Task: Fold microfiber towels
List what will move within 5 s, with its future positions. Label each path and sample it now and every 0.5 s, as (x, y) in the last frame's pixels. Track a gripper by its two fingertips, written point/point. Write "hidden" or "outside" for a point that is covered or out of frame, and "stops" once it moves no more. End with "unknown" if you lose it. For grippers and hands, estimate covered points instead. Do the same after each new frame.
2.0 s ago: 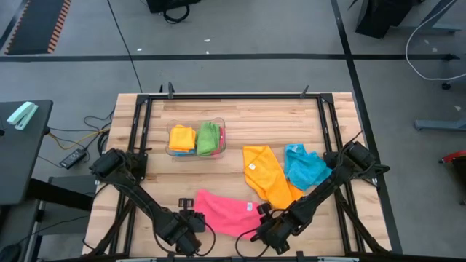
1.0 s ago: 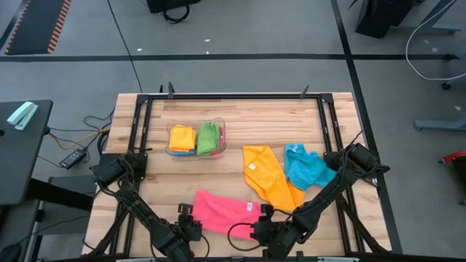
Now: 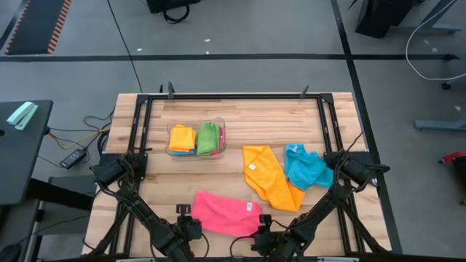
pink microfiber towel: (224, 215) (225, 216) (226, 216) (227, 221) (228, 222) (229, 223) (230, 224) (231, 224) (229, 224) stops
robot's left gripper: (194, 220)/(194, 225) (194, 220)/(195, 225) (194, 222)/(194, 225) (193, 231)/(193, 231) (194, 230)/(193, 235) (205, 219)/(205, 228) (207, 212)/(207, 219) (202, 216)/(203, 222) (201, 216)/(201, 223) (192, 213)/(185, 217) (196, 213)/(188, 216)
robot's right gripper: (251, 245)/(250, 236) (255, 240)/(254, 231) (255, 236)/(255, 234) (259, 245)/(258, 243) (262, 248)/(262, 244) (269, 247)/(268, 236) (259, 222)/(260, 212) (265, 214)/(266, 205) (263, 214)/(264, 205) (260, 211)/(261, 203) (258, 207)/(258, 199)

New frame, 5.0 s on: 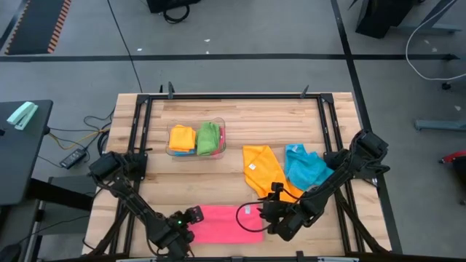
pink microfiber towel: (226, 224) (226, 224) (226, 224) (227, 224) (230, 224) (234, 224) stops
robot's left gripper: (196, 213)/(188, 216) (197, 225)/(189, 227) (191, 225)/(189, 226) (194, 231)/(194, 231) (209, 226)/(209, 226) (220, 223)/(220, 223) (229, 224)/(228, 225) (232, 224)/(232, 224) (239, 225)/(232, 229) (230, 216)/(224, 222) (235, 218)/(230, 223)
robot's right gripper: (258, 207)/(258, 199) (257, 209)/(258, 201) (255, 216)/(256, 207) (252, 220)/(253, 211) (250, 228)/(251, 219) stops

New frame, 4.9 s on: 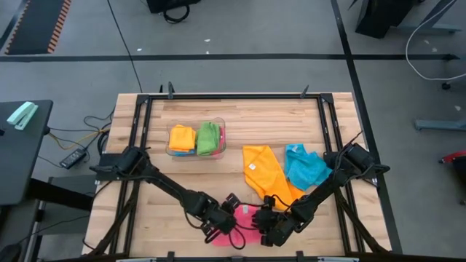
pink microfiber towel: (237, 226) (237, 226) (237, 226) (237, 226) (237, 226) (237, 227) (223, 230) (214, 232) (216, 233) (219, 234) (220, 237)
robot's left gripper: (233, 215)/(228, 221) (236, 221)/(231, 226) (219, 227)/(210, 231) (222, 225)/(212, 228) (229, 226)/(220, 229) (225, 229)/(220, 231) (208, 236)/(207, 237) (196, 237)/(196, 237) (200, 235)/(200, 236) (212, 234)/(211, 235) (207, 242)/(206, 243)
robot's right gripper: (252, 224)/(253, 216) (252, 224)/(253, 216) (252, 225)/(252, 216) (251, 224)/(252, 216) (251, 224)/(252, 216) (251, 224)/(252, 216) (251, 224)/(252, 216) (245, 224)/(246, 216) (236, 221)/(236, 213) stops

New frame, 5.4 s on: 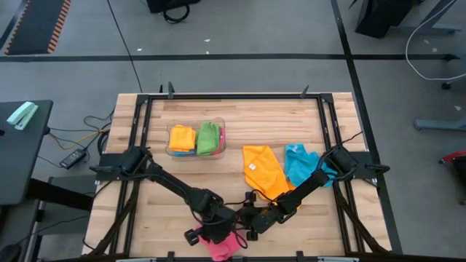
pink microfiber towel: (220, 239) (222, 239) (224, 238) (226, 236) (229, 233) (229, 233) (229, 233) (230, 232) (233, 231) (239, 225) (242, 221)
robot's left gripper: (211, 243)/(209, 244) (218, 238)/(215, 240) (224, 239)/(220, 242) (230, 232)/(228, 234) (236, 224)/(233, 228) (236, 222)/(230, 231) (225, 221)/(219, 231) (224, 229)/(219, 238) (232, 225)/(228, 233) (238, 219)/(237, 228) (240, 216)/(242, 225)
robot's right gripper: (235, 219)/(235, 210) (235, 219)/(235, 210) (235, 219)/(235, 211) (235, 219)/(235, 211) (237, 218)/(237, 210) (239, 219)/(239, 211) (244, 217)/(244, 208) (247, 233)/(244, 224) (252, 245)/(247, 232) stops

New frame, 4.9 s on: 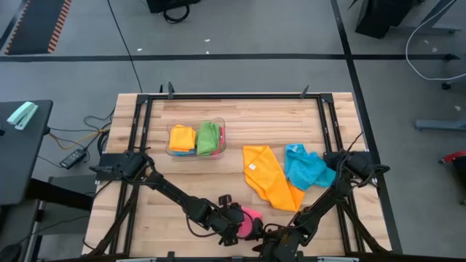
pink microfiber towel: (242, 222) (242, 219) (243, 219) (241, 219) (241, 218) (241, 218) (241, 218) (240, 218) (237, 218) (234, 217) (232, 216)
robot's left gripper: (240, 216)/(241, 225) (239, 215)/(241, 224) (238, 216)/(239, 225) (237, 215)/(234, 222) (236, 216)/(234, 222) (236, 216)/(234, 222) (237, 217)/(236, 223) (236, 219)/(235, 225) (235, 222)/(233, 237) (236, 215)/(235, 231) (238, 214)/(237, 223)
robot's right gripper: (252, 249)/(245, 239) (254, 229)/(249, 221) (261, 223)/(255, 217) (261, 222)/(254, 218) (257, 227)/(249, 221) (263, 225)/(251, 221) (255, 223)/(243, 221) (252, 226)/(248, 223) (245, 227)/(245, 226) stops

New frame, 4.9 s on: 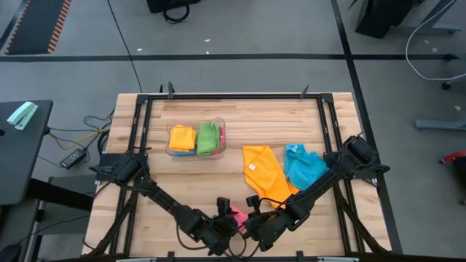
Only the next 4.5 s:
pink microfiber towel: (233, 217) (230, 214) (214, 190) (201, 159) (192, 133) (202, 121) (195, 123) (194, 134) (205, 146) (203, 154)
robot's left gripper: (238, 213)/(238, 224) (230, 211)/(230, 212) (215, 182)/(215, 183) (196, 156)/(196, 157) (189, 138)/(189, 138) (204, 128)/(204, 128) (183, 116)/(183, 116) (190, 127)/(190, 128) (205, 139)/(204, 139) (206, 150)/(206, 150)
robot's right gripper: (242, 225)/(242, 224) (243, 229)/(241, 222) (249, 215)/(247, 203) (251, 209)/(249, 198) (252, 208)/(250, 197) (254, 208)/(252, 197) (252, 204)/(250, 192) (249, 197)/(248, 185) stops

